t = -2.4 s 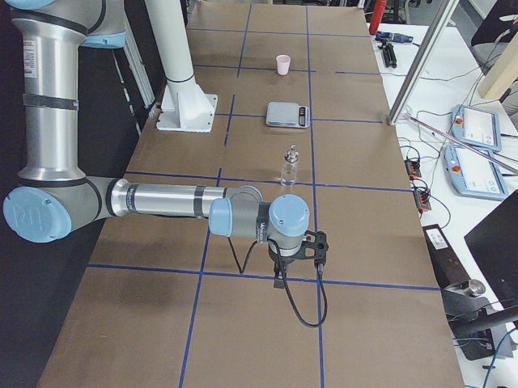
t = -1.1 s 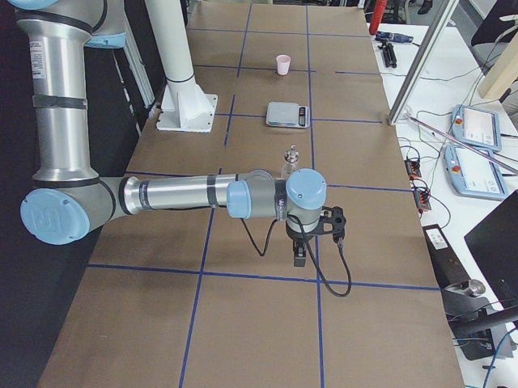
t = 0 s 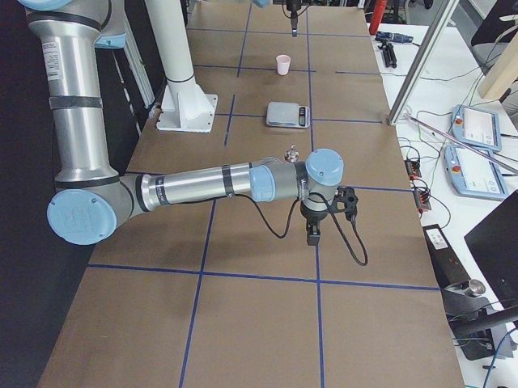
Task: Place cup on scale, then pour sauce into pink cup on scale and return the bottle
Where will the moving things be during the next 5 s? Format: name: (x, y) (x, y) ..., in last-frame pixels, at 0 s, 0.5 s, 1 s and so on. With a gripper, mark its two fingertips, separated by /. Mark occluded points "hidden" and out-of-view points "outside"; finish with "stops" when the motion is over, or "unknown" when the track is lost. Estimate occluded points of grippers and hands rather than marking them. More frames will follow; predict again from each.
robot's left gripper: (294, 32)/(294, 38) (289, 39)/(290, 47) (286, 45)/(287, 54) (284, 48)/(285, 57) (284, 50)/(285, 59) (282, 52)/(283, 61) (282, 56)/(283, 64) (282, 57)/(283, 65) (282, 61)/(282, 62) (281, 57)/(281, 57) (282, 54)/(282, 54)

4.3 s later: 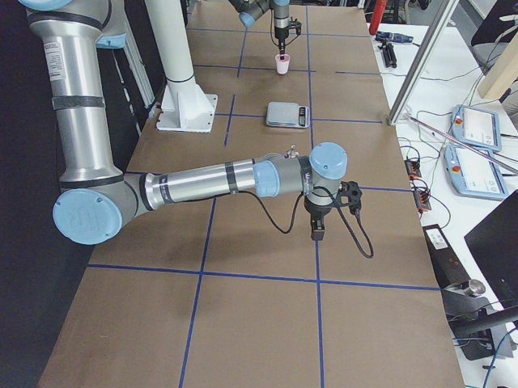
pink cup: (282, 64) (285, 65) (288, 66) (290, 69) (288, 87) (286, 98) (285, 100) (284, 102) stops
robot's left gripper: (282, 60)/(282, 60) (280, 54)/(280, 54) (285, 54)/(285, 54) (288, 65)/(288, 65) (284, 85)/(284, 85) (282, 93)/(282, 94) (281, 96)/(281, 96) (280, 97)/(281, 97) (279, 96)/(281, 99) (278, 88)/(283, 97) (274, 61)/(275, 69)

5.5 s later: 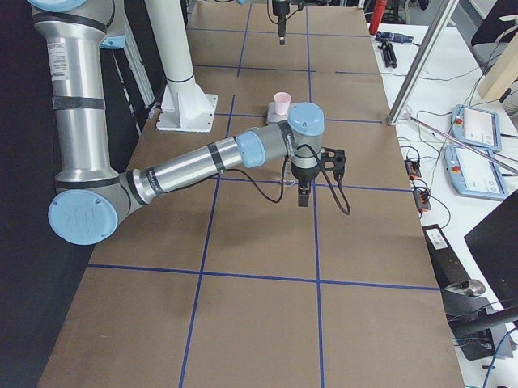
robot's left gripper: (284, 37)/(282, 45) (288, 26)/(286, 34) (289, 23)/(287, 31) (289, 23)/(287, 31) (289, 24)/(287, 32) (289, 25)/(287, 33) stops
robot's right gripper: (305, 180)/(303, 203) (282, 145)/(278, 165) (259, 129)/(253, 148) (259, 128)/(253, 145) (261, 129)/(256, 144) (265, 128)/(260, 143) (267, 138)/(263, 154) (267, 150)/(264, 167) (269, 157)/(266, 172) (276, 164)/(272, 180) (280, 164)/(277, 180)

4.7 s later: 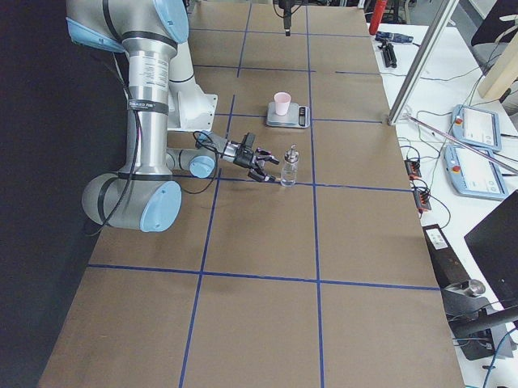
clear glass sauce bottle: (290, 168) (290, 168) (290, 168) (290, 168) (290, 168) (290, 168) (290, 168) (292, 167) (293, 158) (296, 142) (298, 125)
robot's right gripper: (278, 164)/(275, 180) (282, 163)/(278, 179) (284, 163)/(280, 178) (288, 163)/(283, 178) (292, 162)/(287, 177) (295, 163)/(291, 178) (297, 163)/(293, 178) (299, 164)/(295, 177) (304, 160)/(301, 170) (306, 141)/(306, 152) (305, 124)/(307, 133)

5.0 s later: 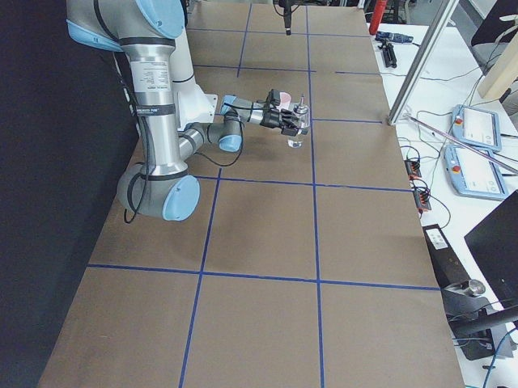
clear glass sauce bottle: (298, 124) (297, 116) (296, 116) (296, 115) (293, 109) (291, 104) (290, 105) stops
robot's left gripper: (289, 27)/(288, 36) (289, 27)/(288, 35) (290, 26)/(289, 35) (298, 14)/(295, 23) outside/(303, 6) outside stops
robot's right gripper: (305, 124)/(307, 132) (304, 117)/(307, 123) (304, 118)/(308, 121) (302, 118)/(306, 120) (300, 118)/(304, 119) (297, 109)/(301, 107) (295, 110)/(299, 104) stops

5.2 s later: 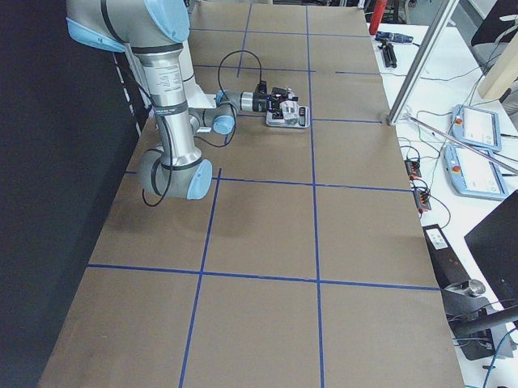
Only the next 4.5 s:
clear glass sauce bottle: (290, 108) (289, 107) (289, 105) (289, 103) (289, 101) (291, 96) (293, 96) (297, 108) (301, 120) (303, 127)
robot's right gripper: (297, 112)/(298, 101) (296, 111)/(297, 99) (297, 109)/(297, 97) (297, 107)/(298, 96) (296, 106)/(298, 96) (297, 103)/(299, 97) (300, 98)/(302, 97) (307, 107)/(308, 111) (311, 119)/(311, 127) (310, 134)/(309, 144)

